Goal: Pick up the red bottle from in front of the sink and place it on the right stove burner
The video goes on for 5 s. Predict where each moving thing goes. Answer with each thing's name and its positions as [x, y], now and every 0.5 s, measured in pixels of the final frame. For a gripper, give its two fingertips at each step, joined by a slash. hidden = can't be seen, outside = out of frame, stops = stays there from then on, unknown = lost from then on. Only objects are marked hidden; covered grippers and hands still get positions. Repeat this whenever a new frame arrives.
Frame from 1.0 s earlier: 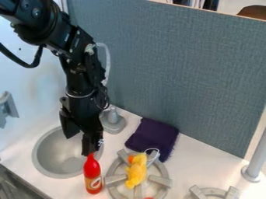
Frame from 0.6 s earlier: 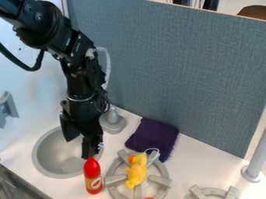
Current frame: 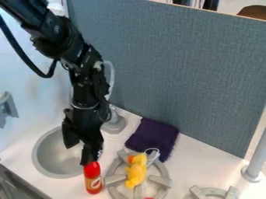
red bottle: [93, 175] [93, 175] [93, 175] [92, 176] [91, 177] [98, 174] [130, 161] [165, 155] [211, 179] [222, 191] [222, 197]
black robot gripper: [71, 146]/[86, 165] [73, 150]/[87, 168] [73, 151]/[87, 169] [77, 155]/[88, 168] [81, 158]/[90, 168] [91, 158]/[97, 165] [123, 143]/[129, 150] [158, 136]/[164, 144] [206, 159]/[213, 170] [219, 175]/[226, 185] [218, 182]/[224, 193]

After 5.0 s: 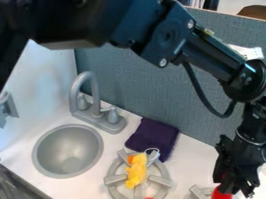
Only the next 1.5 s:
red bottle: [222, 197] [228, 197] stops
black robot gripper: [218, 182]/[224, 193] [225, 186]/[232, 197] [223, 178]/[234, 197] [221, 170]/[236, 197]

